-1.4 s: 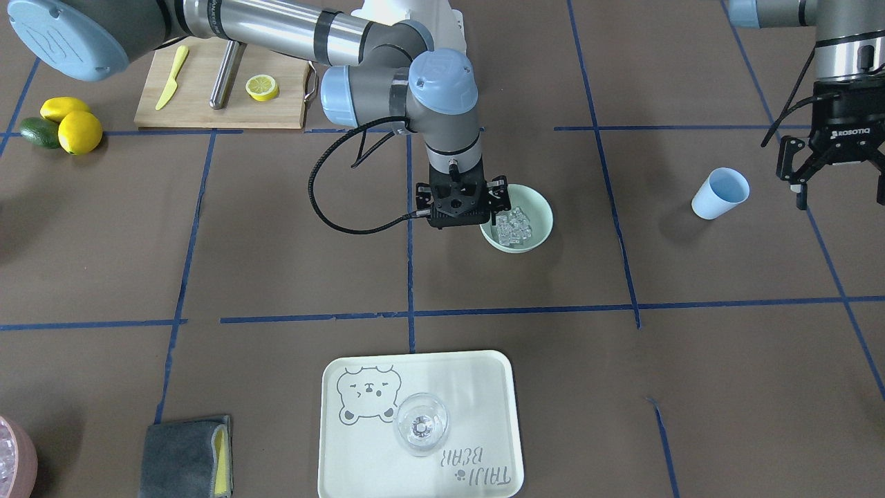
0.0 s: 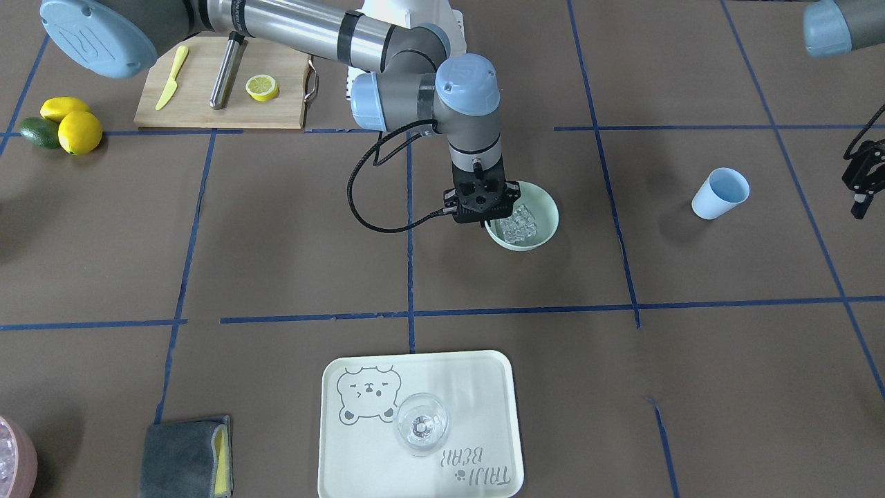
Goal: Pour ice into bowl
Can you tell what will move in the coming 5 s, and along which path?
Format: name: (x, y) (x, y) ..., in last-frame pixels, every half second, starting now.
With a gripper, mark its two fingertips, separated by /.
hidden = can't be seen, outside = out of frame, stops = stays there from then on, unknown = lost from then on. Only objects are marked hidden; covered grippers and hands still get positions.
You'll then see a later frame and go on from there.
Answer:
green bowl with ice: (521, 216) (440, 211) (359, 206) (260, 207) (156, 216) (110, 225) (86, 231) stops
robot's left gripper: outside/(859, 216) outside/(866, 213) outside outside stops
robot's right gripper: (486, 223)/(483, 224) (474, 211)/(471, 211) (357, 208)/(355, 209) (223, 223)/(220, 224) (121, 224)/(118, 225) (71, 233)/(68, 233) (58, 238)/(55, 239) (36, 240)/outside outside outside outside

